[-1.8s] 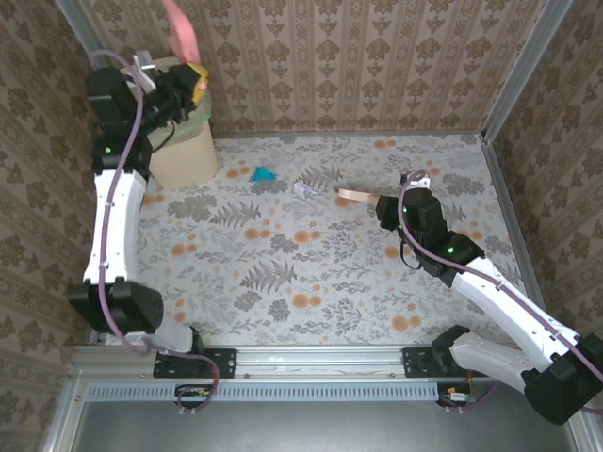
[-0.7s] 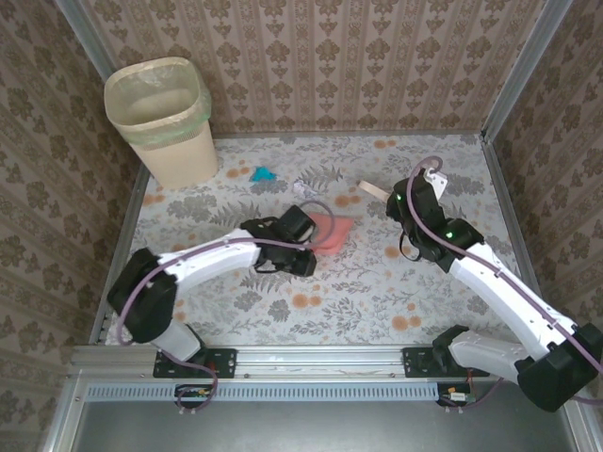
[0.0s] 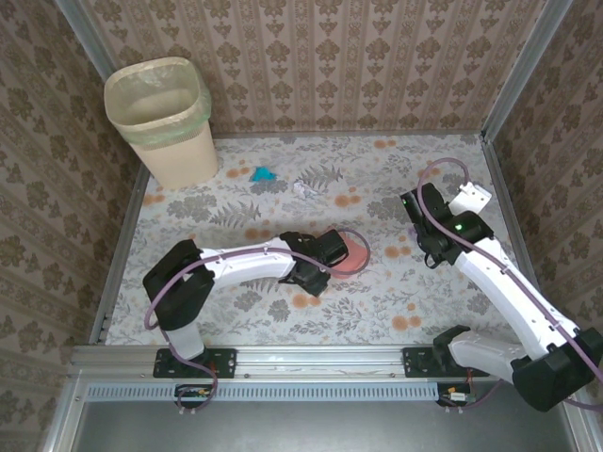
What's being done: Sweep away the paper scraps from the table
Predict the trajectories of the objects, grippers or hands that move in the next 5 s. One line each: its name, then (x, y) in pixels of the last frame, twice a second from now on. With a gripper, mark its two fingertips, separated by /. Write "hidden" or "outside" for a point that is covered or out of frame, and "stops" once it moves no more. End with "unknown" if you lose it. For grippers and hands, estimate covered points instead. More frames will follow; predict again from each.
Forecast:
pink dustpan: (345, 256) (343, 258) (343, 258) (343, 258) (343, 258) (341, 256) (337, 252) (313, 243) (296, 236) stops
beige hand brush: (430, 209) (430, 218) (396, 240) (400, 236) (386, 243) (376, 250) (389, 224) (361, 190) (332, 180) (327, 199) (343, 204)
white paper scrap: (304, 189) (304, 189) (304, 189) (304, 189) (304, 189) (304, 189) (304, 189) (304, 189) (304, 195) (303, 211) (303, 227)
purple paper scrap: (416, 233) (416, 233) (378, 245) (369, 249) (365, 249) hidden (335, 263) (314, 251) (297, 242) stops
robot's left gripper: (310, 281)/(316, 285) (308, 283)/(313, 288) (308, 283)/(313, 288) (308, 283)/(313, 288) (309, 283)/(314, 288) (308, 281)/(314, 286) (304, 277)/(310, 282) (283, 264)/(289, 268) (271, 262)/(277, 264) stops
robot's right gripper: (456, 213)/(464, 218) (442, 223)/(450, 228) (407, 233)/(415, 237) (413, 228)/(421, 232) (411, 232)/(420, 235) (391, 243)/(400, 244) (416, 223)/(424, 226) (376, 191)/(385, 193) (332, 162)/(340, 162) (320, 203)/(328, 201) (355, 202)/(363, 203)

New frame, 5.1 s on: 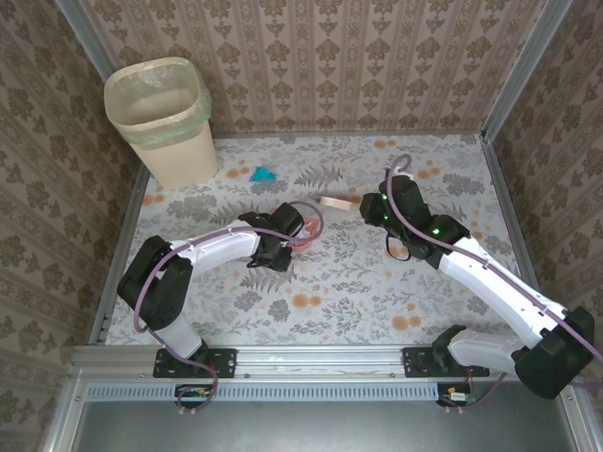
pink dustpan: (296, 234) (300, 231) (286, 199) (253, 147) (210, 90) (180, 72) (176, 64) (165, 61) (157, 50) (211, 66) (269, 163)
beige hand brush: (346, 205) (377, 224) (357, 235) (333, 241) stops
white paper scrap: (303, 231) (307, 230) (291, 200) (252, 148) (199, 96) hidden hidden hidden hidden hidden hidden
purple paper scrap: (296, 240) (299, 238) (284, 208) (248, 155) (203, 100) (171, 81) (167, 73) hidden hidden hidden hidden
robot's left gripper: (273, 261)/(279, 264) (276, 260)/(283, 263) (272, 236)/(279, 238) (238, 185)/(246, 184) (207, 131)/(214, 128) (186, 110)/(192, 105) (195, 94)/(196, 87) (188, 87)/(187, 80) (180, 74)/(177, 67) (215, 92)/(214, 85) (269, 202)/(274, 199)
robot's right gripper: (366, 201)/(374, 203) (402, 229)/(409, 231) (382, 239)/(389, 239) (354, 247)/(361, 245) stops

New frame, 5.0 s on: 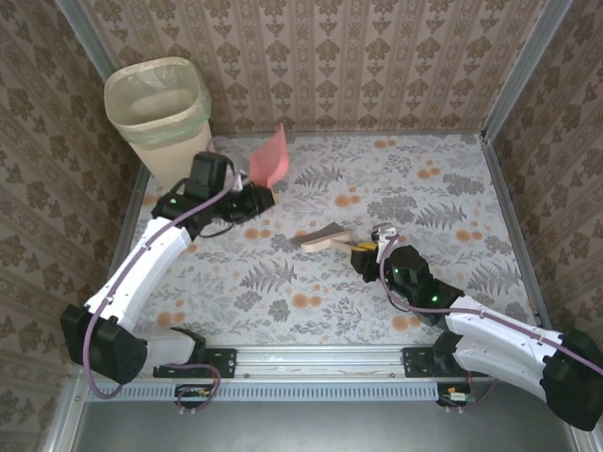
pink dustpan: (269, 163) (260, 229) (255, 235) (250, 236) (246, 236) (249, 236) (253, 237) (259, 235) (265, 232) (265, 229) (263, 226)
beige hand brush: (330, 240) (335, 237) (364, 205) (320, 170) (284, 161) (298, 180) (311, 199) (314, 196) (315, 189) (298, 204) (293, 214)
blue paper scrap: hidden (263, 174) (263, 174) (263, 174) (264, 177) (267, 192) (271, 206) (274, 208) (276, 207) (271, 221) (266, 228)
robot's left gripper: (269, 204)/(275, 201) (249, 265)/(256, 264) (243, 268)/(250, 268) (239, 269)/(246, 270) (235, 268)/(242, 268) (237, 271)/(244, 271) (242, 271)/(249, 272) (246, 271)/(253, 271) (252, 266)/(259, 266) (255, 260)/(262, 260) (250, 257)/(257, 257)
robot's right gripper: (352, 249)/(358, 246) (356, 245)/(363, 243) (381, 216)/(389, 217) (329, 161)/(337, 162) (292, 159)/(299, 160) (299, 201)/(307, 201) (327, 211)/(335, 213) (356, 165)/(363, 169) (334, 175)/(342, 175) (316, 192)/(323, 190) (307, 205)/(314, 203)

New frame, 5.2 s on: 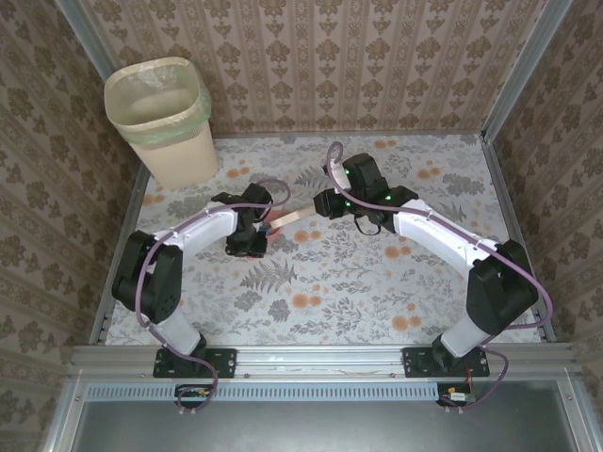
pink dustpan: (262, 225) (263, 219) (261, 194) (241, 136) (203, 82) (183, 63) (172, 56) (166, 51) (219, 56) (281, 128) (298, 188)
beige hand brush: (296, 216) (334, 193) (362, 179) (356, 180) (323, 188) (307, 191) (306, 191) (308, 190) (317, 185) (346, 174) (370, 169)
blue paper scrap: (264, 228) (264, 222) (259, 198) (236, 142) (199, 91) (179, 72) hidden hidden hidden hidden hidden
robot's left gripper: (249, 255)/(255, 255) (248, 251)/(255, 251) (250, 234)/(257, 235) (227, 177)/(236, 176) (209, 125)/(216, 121) (202, 95)/(205, 88) (194, 86)/(193, 78) (192, 78)/(190, 71) (228, 81)/(229, 74) (302, 168)/(308, 165) (288, 228)/(294, 227)
robot's right gripper: (316, 202)/(323, 200) (344, 189)/(351, 189) (395, 184)/(402, 187) (385, 184)/(391, 187) (340, 184)/(346, 184) (324, 189)/(331, 188) (323, 190)/(330, 188) (323, 190)/(330, 188) (331, 187)/(338, 185) (356, 182)/(365, 182) (386, 180)/(394, 181)

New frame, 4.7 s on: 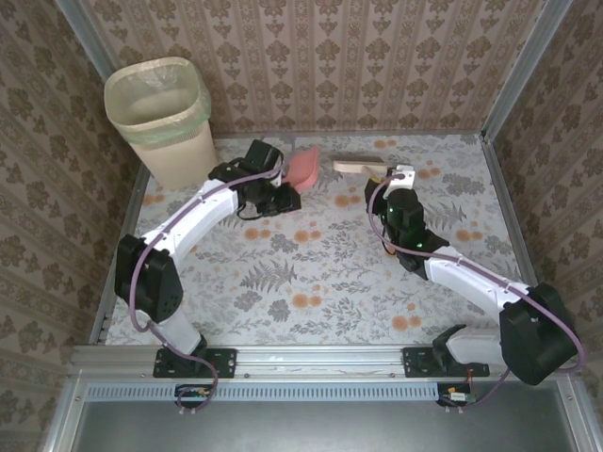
pink dustpan: (300, 173) (296, 198) (292, 200) (287, 195) stops
beige hand brush: (362, 169) (376, 170) (369, 175) (357, 181) (342, 191) (341, 200) stops
robot's left gripper: (292, 208)/(298, 207) (286, 235)/(293, 234) (279, 220)/(287, 219) (273, 217)/(293, 217) (247, 233)/(280, 235) (209, 242)/(244, 238) (184, 246)/(219, 236) (174, 249)/(208, 237) (157, 233)/(188, 216) (156, 237)/(189, 225) (174, 221)/(207, 217)
robot's right gripper: (373, 179)/(381, 179) (388, 180)/(396, 182) (380, 179)/(388, 181) (366, 180)/(374, 182) (342, 193)/(350, 193) (345, 217)/(355, 217) (347, 223)/(366, 224) (415, 216)/(443, 234) (429, 215)/(461, 231) (408, 206)/(442, 209) (406, 213)/(439, 214)

